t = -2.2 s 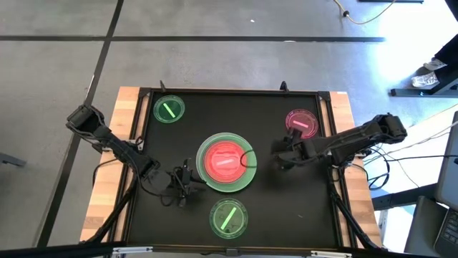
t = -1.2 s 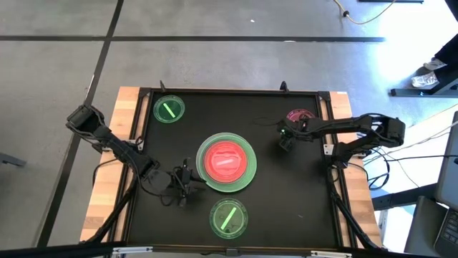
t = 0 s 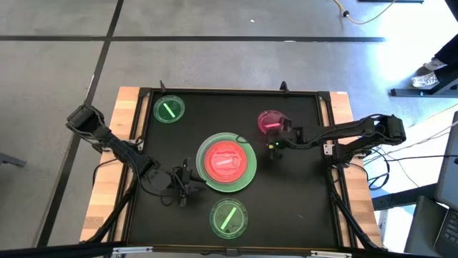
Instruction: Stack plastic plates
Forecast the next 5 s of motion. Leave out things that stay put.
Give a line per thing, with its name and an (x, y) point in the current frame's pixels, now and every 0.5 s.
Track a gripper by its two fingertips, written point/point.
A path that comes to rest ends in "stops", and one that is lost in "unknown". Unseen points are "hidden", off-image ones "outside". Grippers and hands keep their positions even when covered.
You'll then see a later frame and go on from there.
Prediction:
translucent pink plate: (273, 123) (244, 140) (229, 156) (226, 159) stops
left gripper: (206, 182)/(205, 190) (206, 182)/(205, 190) (206, 182)/(205, 190) (206, 182)/(205, 190) (206, 173)/(206, 181) (207, 163)/(207, 173) (193, 138)/(197, 146) (179, 118)/(185, 124) (171, 114)/(178, 121) (169, 115)/(173, 120) (170, 117)/(172, 119)
right gripper: (273, 131)/(271, 133) (250, 150)/(250, 152) (240, 166)/(240, 168) (237, 169)/(237, 171) (239, 167)/(240, 172) (242, 165)/(243, 173) (255, 149)/(256, 159) (264, 129)/(262, 141) stops

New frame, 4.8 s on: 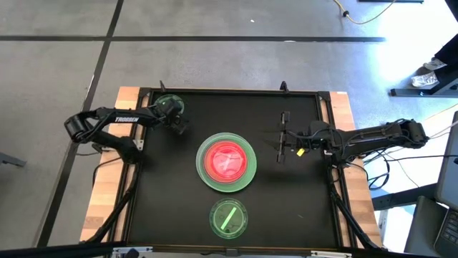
translucent green plate: (168, 108) (168, 109) (190, 114) (216, 128) (223, 146) (227, 157) stops
left gripper: (170, 117)/(172, 119) (170, 117)/(172, 119) (188, 122)/(189, 124) (209, 136)/(210, 138) (214, 155)/(214, 157) (217, 169)/(217, 172) (217, 178)/(216, 183) (217, 188)/(216, 195) (216, 208)/(214, 216) (215, 221)/(213, 229) (217, 223)/(214, 230)
right gripper: (261, 130)/(260, 141) (260, 130)/(259, 141) (259, 130)/(259, 141) (258, 130)/(258, 141) (258, 131)/(258, 142) (259, 133)/(259, 144) (260, 138)/(260, 149) (261, 142)/(261, 154) (264, 157)/(264, 168) (264, 171)/(265, 181) (263, 172)/(263, 181)

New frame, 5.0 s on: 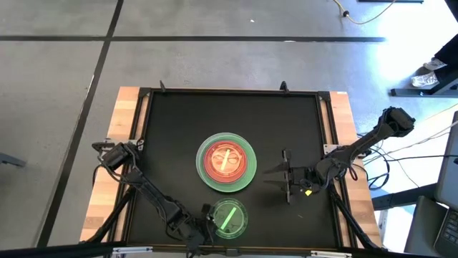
translucent green plate: (229, 219) (229, 219) (230, 219) (225, 211) (226, 218) (224, 210) (228, 200) (225, 176) (224, 165) (225, 162) (226, 160)
left gripper: (217, 223)/(214, 230) (217, 225)/(215, 229) (217, 226)/(216, 229) (215, 223)/(215, 225) (216, 229)/(215, 231) (217, 222)/(216, 224) (220, 216)/(219, 218) (220, 192)/(221, 193) (218, 175)/(219, 178) (214, 164)/(215, 169) (210, 153)/(210, 160)
right gripper: (263, 172)/(263, 181) (262, 172)/(263, 181) (262, 172)/(263, 181) (262, 172)/(263, 181) (262, 172)/(263, 181) (262, 172)/(263, 181) (262, 172)/(263, 181) (262, 172)/(263, 181) (262, 169)/(262, 178) (262, 163)/(261, 171) (261, 157)/(260, 165)

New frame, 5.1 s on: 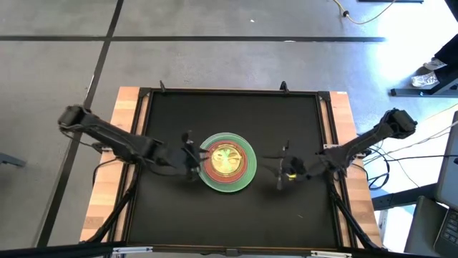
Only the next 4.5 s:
left gripper: (210, 150)/(210, 158) (194, 147)/(194, 149) (188, 144)/(188, 145) (185, 140)/(185, 142) stops
right gripper: (261, 156)/(260, 164) (258, 148)/(258, 151) (267, 144)/(267, 145) (277, 141)/(277, 142) (281, 143)/(281, 145) stops

